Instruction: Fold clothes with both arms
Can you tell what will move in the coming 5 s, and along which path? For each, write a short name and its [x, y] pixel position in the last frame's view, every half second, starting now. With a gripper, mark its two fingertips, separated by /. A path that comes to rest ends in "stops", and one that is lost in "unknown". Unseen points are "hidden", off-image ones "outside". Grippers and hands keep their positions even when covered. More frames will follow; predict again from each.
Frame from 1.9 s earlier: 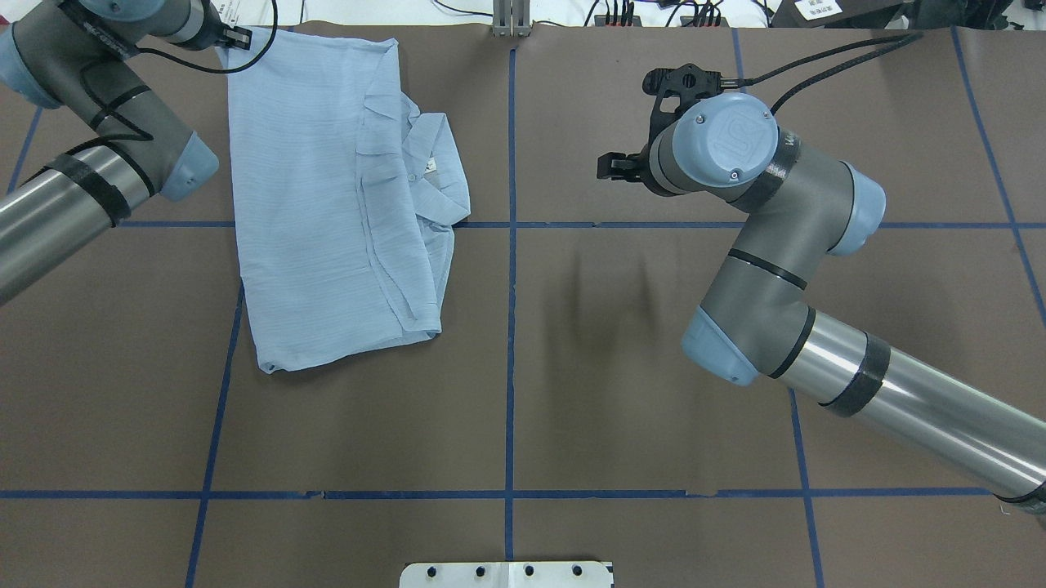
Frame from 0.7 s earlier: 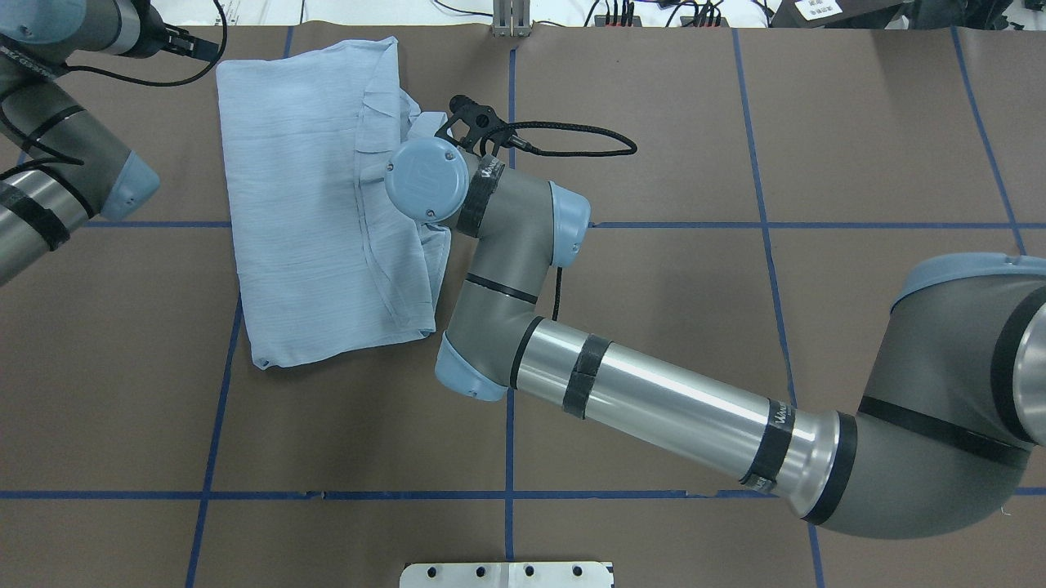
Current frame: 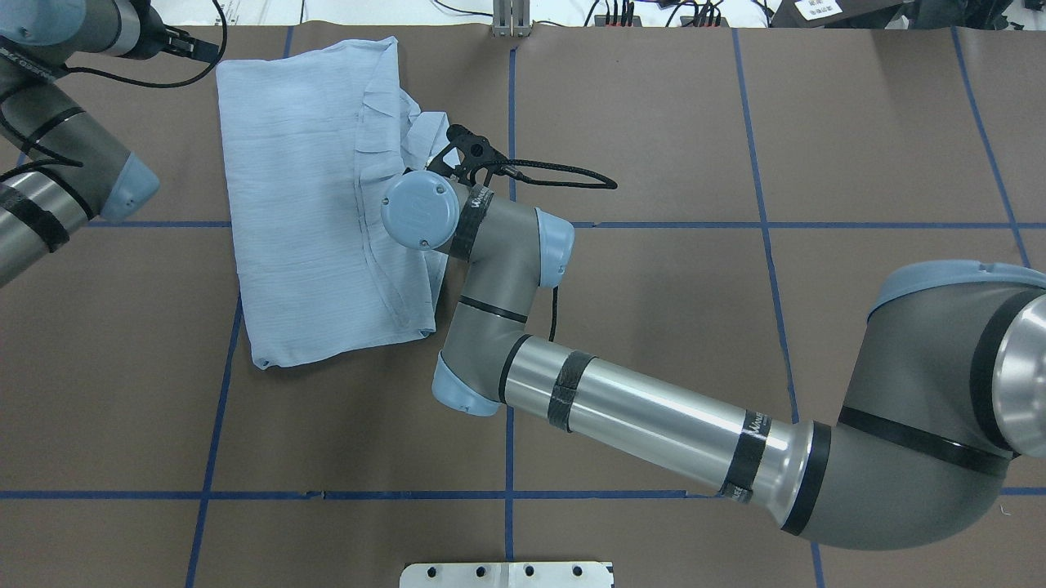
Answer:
light blue shirt: [330, 201] [330, 201] [330, 201] [349, 209] [385, 225] [464, 252] [496, 265] stops
robot's left gripper: [151, 29]/[211, 51] [149, 31]/[209, 53] [149, 32]/[209, 54] [150, 32]/[210, 54] [152, 43]/[210, 65] stops
robot's right gripper: [433, 190]/[474, 218] [440, 198]/[474, 221] [441, 202]/[462, 216] [444, 206]/[446, 207] [495, 218]/[496, 219] [598, 259]/[599, 260] [618, 274]/[636, 281] [596, 243]/[654, 255] [523, 224]/[582, 230] [505, 229]/[561, 228] [511, 251]/[566, 242]

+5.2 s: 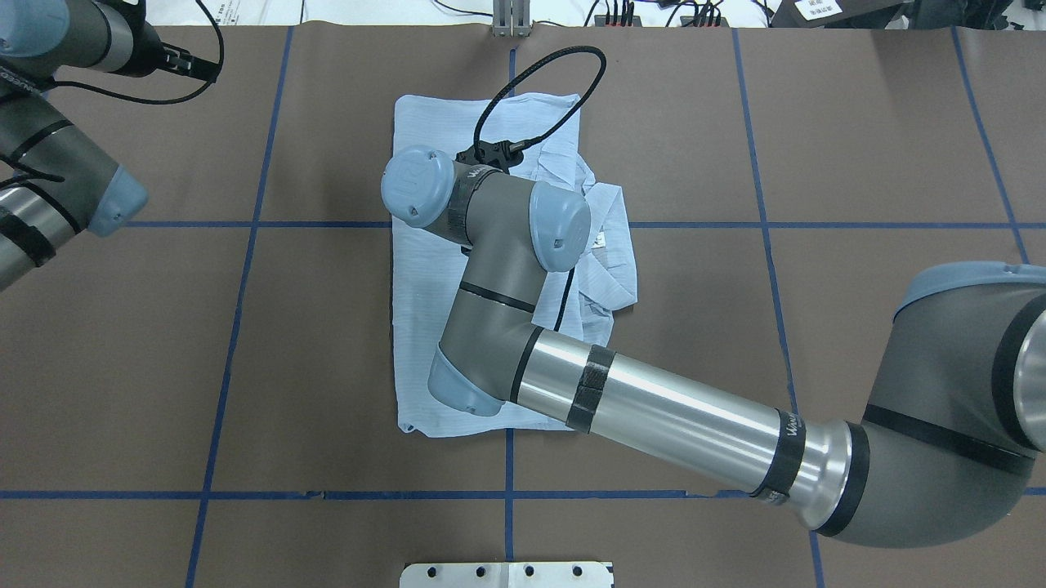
robot's left gripper: [156, 50]/[214, 71] [157, 50]/[215, 71] [157, 50]/[214, 72] [158, 53]/[215, 74] [158, 53]/[216, 75] [157, 56]/[214, 78] [154, 60]/[211, 81] [158, 61]/[214, 82] [189, 120]/[241, 133] [262, 238]/[313, 242] [328, 324]/[385, 325]
robot's right gripper: [511, 256]/[565, 246] [512, 258]/[566, 247] [514, 260]/[566, 248] [519, 257]/[572, 244] [537, 260]/[588, 245] [556, 248]/[607, 231] [639, 245]/[693, 223] [700, 247]/[761, 222] [653, 241]/[719, 229] [648, 258]/[712, 263] [644, 272]/[706, 278]

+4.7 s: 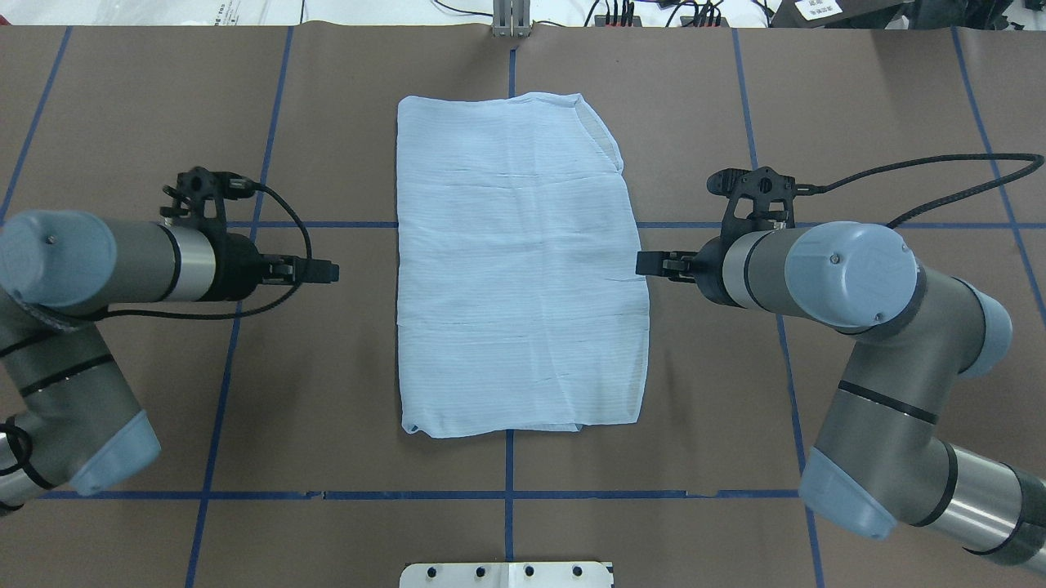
robot's left gripper: [284, 268]/[337, 271] [355, 354]/[413, 355] [394, 403]/[440, 403] [400, 405]/[433, 405] [405, 409]/[431, 409] [423, 413]/[424, 413] stops
robot's right gripper: [647, 263]/[710, 269] [644, 274]/[706, 280] [642, 278]/[704, 284] [640, 282]/[702, 287] [638, 286]/[700, 291] [631, 295]/[692, 304] [593, 332]/[641, 357] [560, 383]/[601, 415] [546, 388]/[586, 421] stops

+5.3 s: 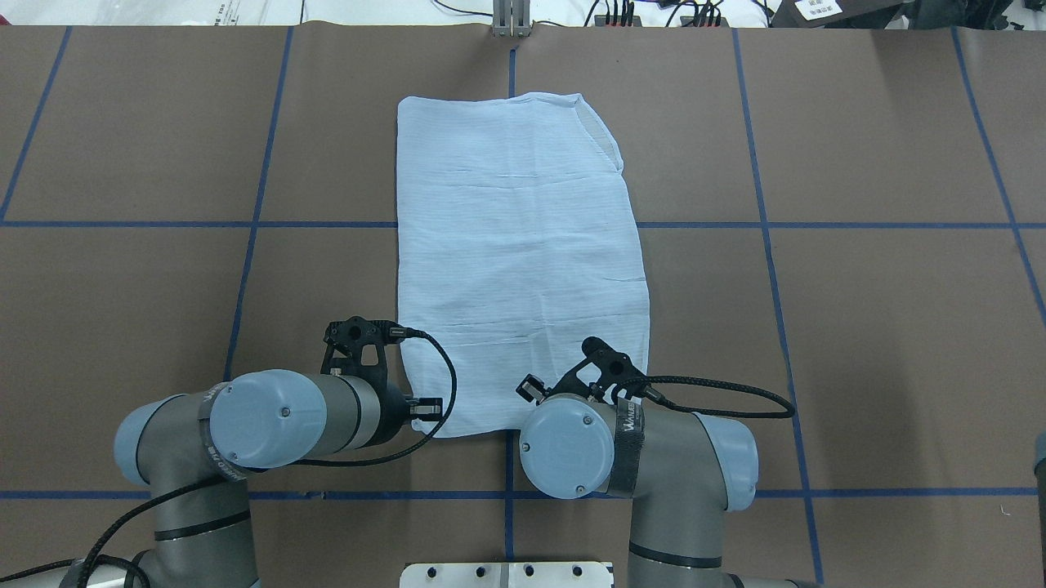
light blue shirt: [517, 266] [517, 266] [516, 268] [508, 284] [495, 314] [495, 289] [494, 281] [494, 275] stops
robot's left gripper: [424, 406]/[425, 406] [425, 405]/[425, 405] [429, 401]/[429, 401] [422, 413]/[423, 413] [395, 393]/[396, 393] [368, 282]/[369, 282] [363, 233]/[363, 233] [374, 207]/[374, 207] [376, 204]/[376, 204] [364, 197]/[392, 198] [339, 192]/[398, 198]
robot's right gripper: [551, 399]/[585, 427] [564, 411]/[567, 413] [559, 401]/[560, 401] [565, 385]/[565, 386] [564, 386]/[565, 386] [535, 305]/[536, 305] [512, 230]/[513, 230] [509, 188]/[509, 188] [515, 184]/[515, 184] [501, 172]/[517, 179] [495, 160]/[550, 178]

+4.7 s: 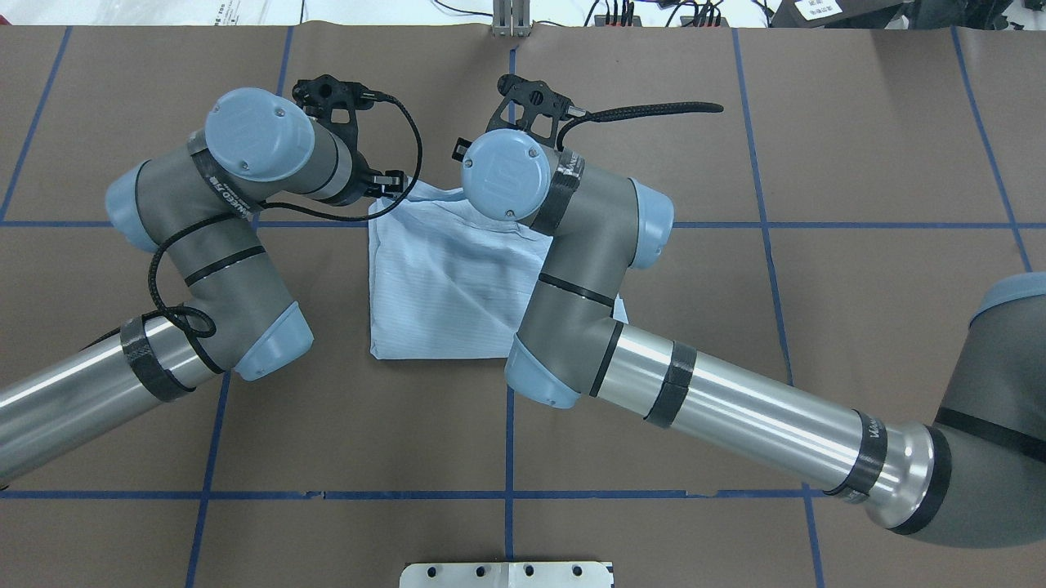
robot's left gripper: [356, 191]/[394, 194] [343, 200]/[401, 206] [358, 207]/[414, 213] [357, 170]/[413, 177] [293, 115]/[349, 131] [268, 114]/[324, 132] stops
robot's right gripper: [492, 163]/[525, 177] [505, 163]/[564, 181] [513, 167]/[573, 183] [520, 170]/[579, 186] [509, 172]/[561, 187] [501, 189]/[538, 198] [506, 200]/[538, 207] [501, 195]/[531, 202] [494, 188]/[530, 200] [511, 193]/[517, 195] [526, 186]/[527, 186]

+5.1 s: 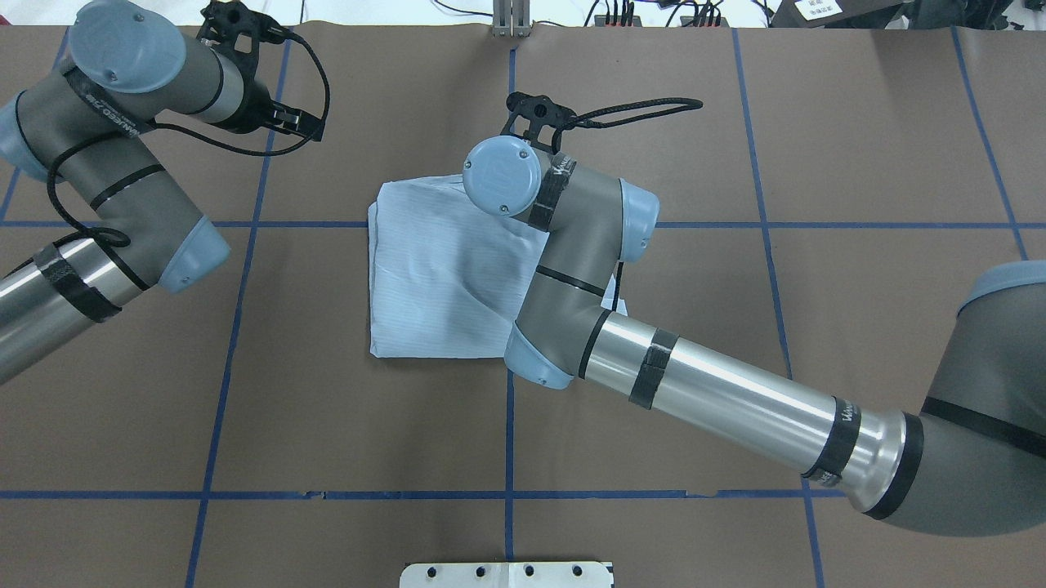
robot's left gripper: [261, 117]/[318, 134] [262, 116]/[318, 133] [257, 119]/[313, 137] [185, 112]/[244, 141] outside/[43, 101] outside outside outside outside outside outside
robot's right gripper: [530, 183]/[531, 183] [539, 176]/[549, 179] [523, 153]/[571, 164] [619, 111]/[684, 112] [838, 95]/[910, 79] [1044, 178]/outside outside outside stops

